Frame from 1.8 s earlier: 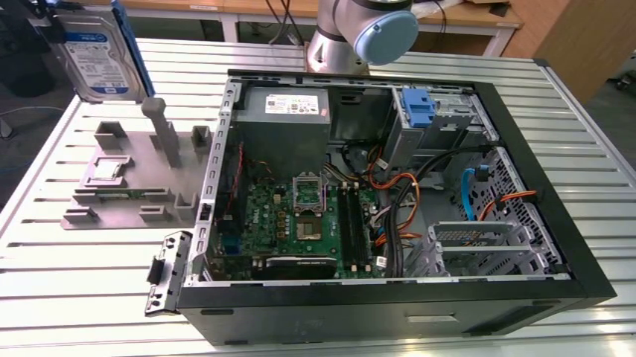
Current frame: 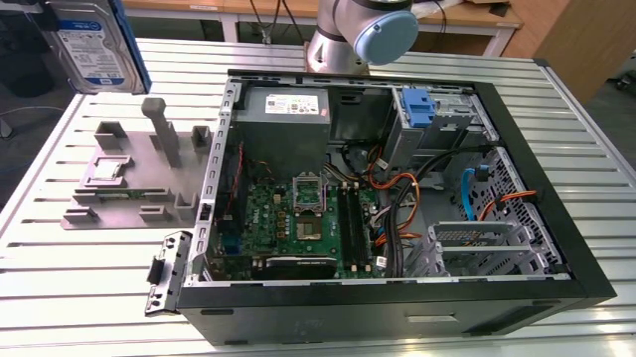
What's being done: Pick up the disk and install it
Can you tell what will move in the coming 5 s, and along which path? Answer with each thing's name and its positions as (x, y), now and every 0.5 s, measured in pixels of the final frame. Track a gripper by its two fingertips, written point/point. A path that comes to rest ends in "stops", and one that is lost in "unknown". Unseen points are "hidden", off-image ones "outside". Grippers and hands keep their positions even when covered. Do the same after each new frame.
hard disk in blue caddy: (94, 43) (94, 40) (92, 38) (91, 36) (90, 34) (89, 32) (88, 29) (87, 27) (86, 25) (85, 23) (84, 20)
gripper: (54, 30)/(63, 20) (52, 27)/(61, 17) (51, 25)/(60, 14) (49, 22)/(58, 12) (48, 19)/(57, 9) (46, 17)/(55, 7) (44, 14)/(54, 4) (43, 11)/(52, 1) (41, 8)/outside (39, 4)/outside (37, 1)/outside

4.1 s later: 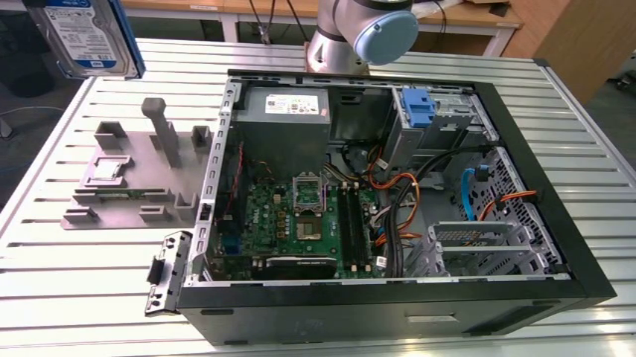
hard disk in blue caddy: (85, 25) (85, 22) (83, 19) (82, 17) (81, 15) (81, 12) stops
gripper: (40, 7)/outside (38, 4)/outside (37, 0)/outside outside outside outside outside outside stops

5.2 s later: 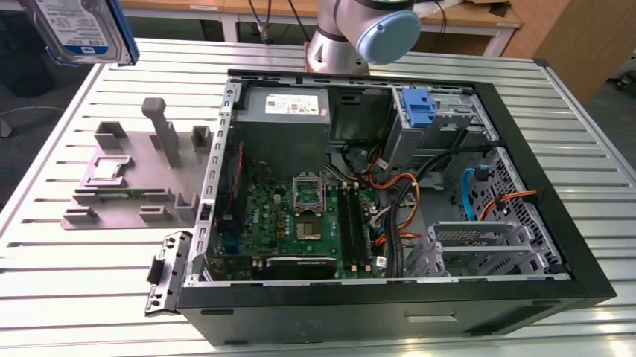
hard disk in blue caddy: (77, 10) (74, 13) (72, 15) (71, 13) (69, 10) (67, 6) (65, 5) (63, 6) (62, 7) (60, 8) (58, 11)

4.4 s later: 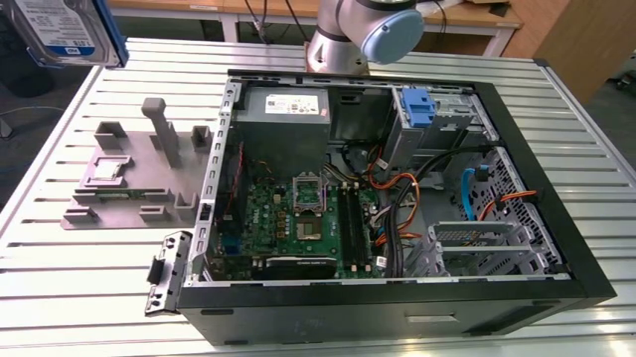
hard disk in blue caddy: (61, 8) (58, 10) (56, 13) (54, 15) (52, 17) (50, 18) (47, 19) (46, 17) (48, 18) stops

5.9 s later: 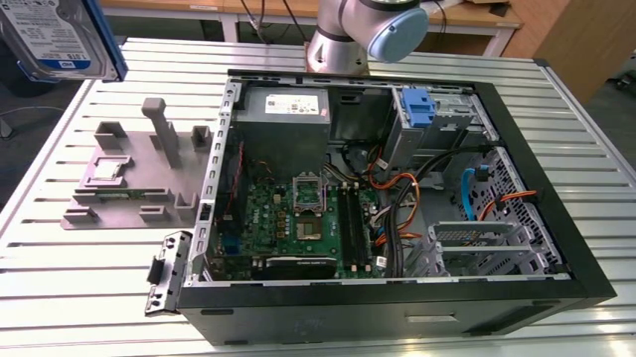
hard disk in blue caddy: (56, 19) (60, 19) (64, 19) (69, 19) (73, 19) (76, 20) (81, 20) (86, 20) (91, 20) (97, 20) (103, 20)

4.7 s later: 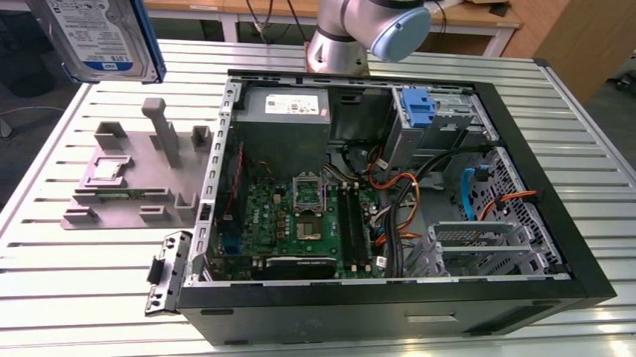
hard disk in blue caddy: (99, 20) (106, 21) (113, 21) (121, 21) (127, 22) (131, 23) (133, 24) (134, 25) (136, 27) (139, 28) (147, 29)
gripper: outside outside outside outside outside outside (83, 0)/outside (84, 2)/outside (84, 3)/outside (87, 4)/outside (96, 5)/outside

